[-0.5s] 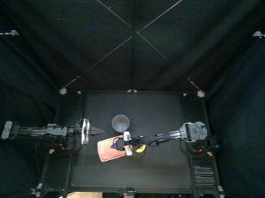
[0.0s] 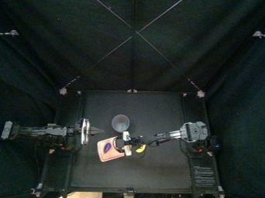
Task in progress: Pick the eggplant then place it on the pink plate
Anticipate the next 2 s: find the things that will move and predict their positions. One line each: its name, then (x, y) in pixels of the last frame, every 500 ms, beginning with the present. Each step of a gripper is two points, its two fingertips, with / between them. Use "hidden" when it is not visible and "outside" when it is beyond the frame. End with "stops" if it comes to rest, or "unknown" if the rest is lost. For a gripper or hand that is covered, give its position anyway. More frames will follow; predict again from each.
right gripper: (113, 140)/(116, 150) (128, 129)/(131, 140) (154, 125)/(154, 135) (158, 126)/(158, 136) (161, 126)/(161, 136)

